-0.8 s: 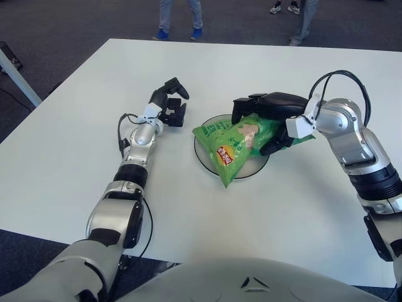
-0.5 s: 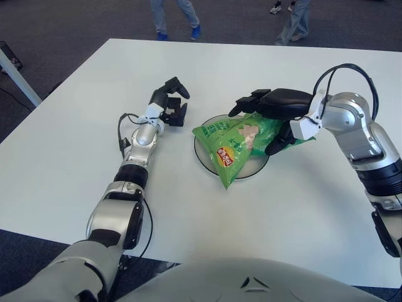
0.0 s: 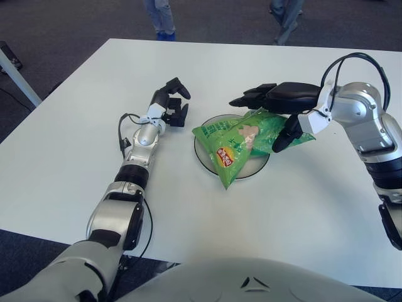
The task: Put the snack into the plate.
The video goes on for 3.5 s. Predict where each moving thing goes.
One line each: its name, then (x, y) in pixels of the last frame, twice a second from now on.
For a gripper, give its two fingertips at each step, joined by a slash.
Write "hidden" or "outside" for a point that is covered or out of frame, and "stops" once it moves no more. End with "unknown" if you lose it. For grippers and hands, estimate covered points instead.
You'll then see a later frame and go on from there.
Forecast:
right gripper: (274, 150)/(230, 103) (300, 130)/(248, 83) (310, 116)/(264, 65) (309, 103)/(279, 55) (306, 85)/(297, 53) (304, 83)/(308, 60) (302, 91)/(314, 72) (301, 96)/(317, 80)

